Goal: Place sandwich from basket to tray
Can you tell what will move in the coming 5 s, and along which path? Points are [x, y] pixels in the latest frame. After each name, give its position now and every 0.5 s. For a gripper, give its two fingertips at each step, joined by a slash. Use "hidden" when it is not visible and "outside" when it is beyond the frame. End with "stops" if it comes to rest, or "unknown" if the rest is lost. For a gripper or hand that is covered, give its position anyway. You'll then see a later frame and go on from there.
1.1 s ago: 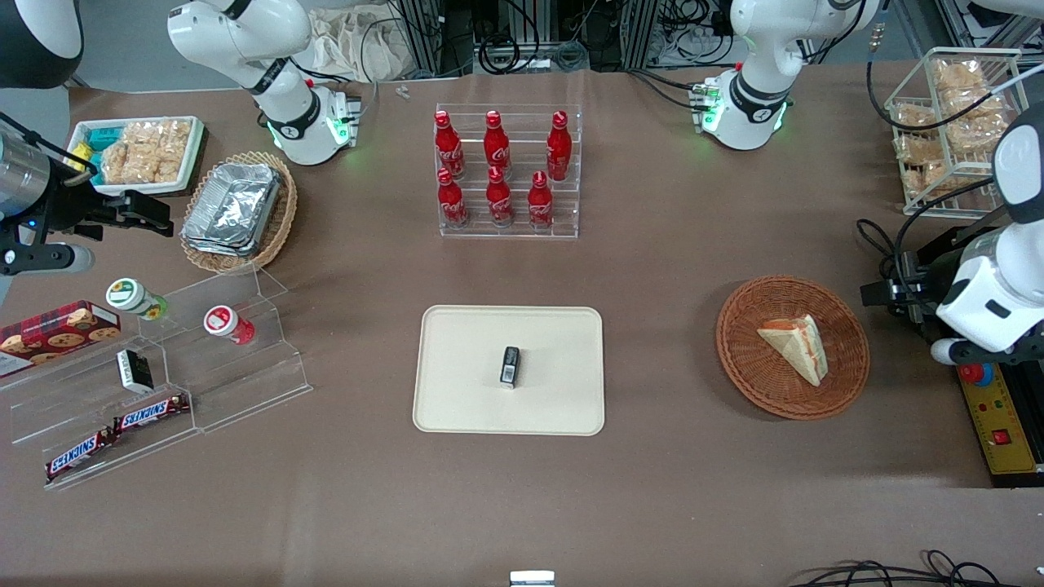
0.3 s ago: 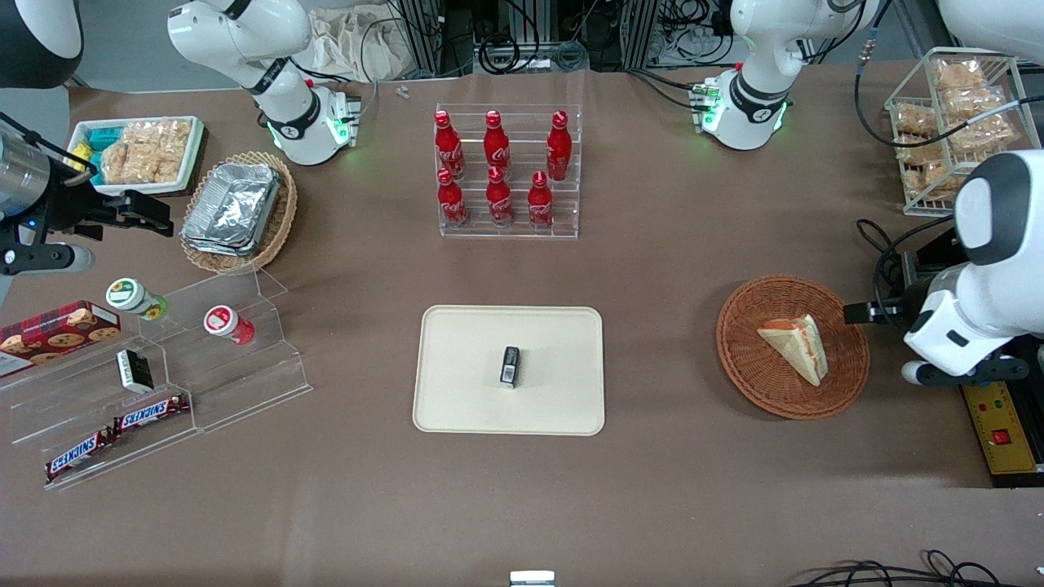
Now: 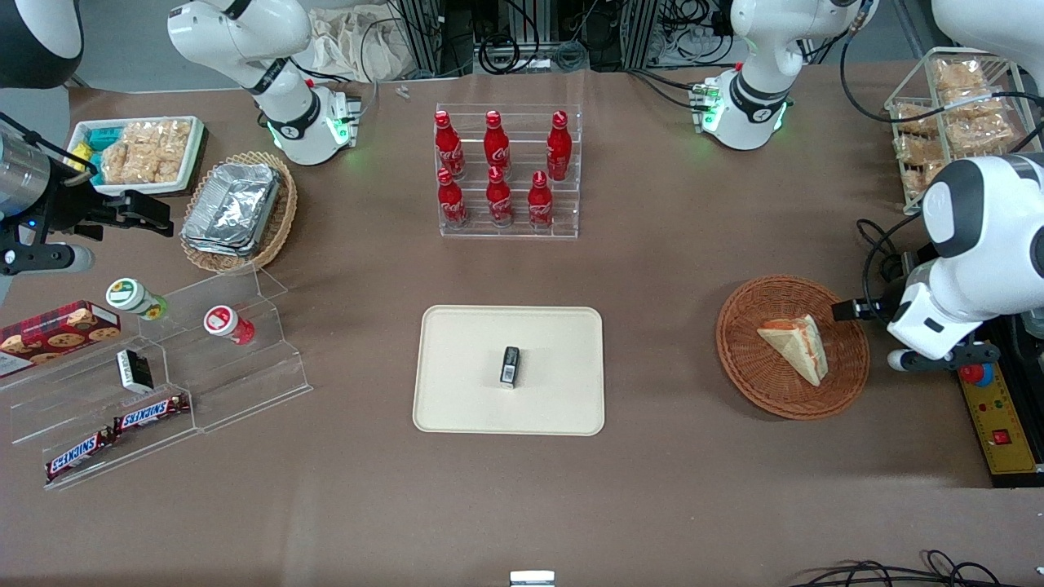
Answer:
wrapped triangular sandwich: [796, 347] [796, 347] [796, 347] [796, 347] [799, 342] [792, 324] [739, 307] [652, 312] [593, 344] [576, 365] [576, 365]
gripper: [840, 321]/[893, 314] [814, 326]/[857, 306] [802, 348]/[831, 317] [794, 350]/[818, 321] [802, 346]/[810, 334] [810, 311]/[817, 304] [737, 291]/[746, 286] [645, 282]/[654, 280] [591, 332]/[599, 331] [578, 354]/[586, 354] [569, 346]/[603, 343]

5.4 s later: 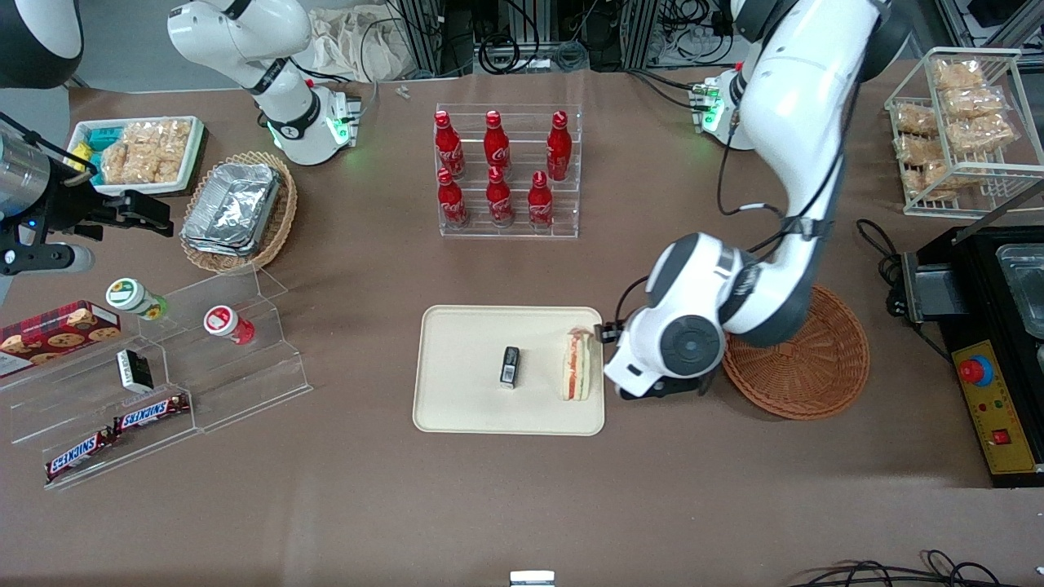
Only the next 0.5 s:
gripper: [609, 332]/[657, 324] [730, 305]/[786, 304]

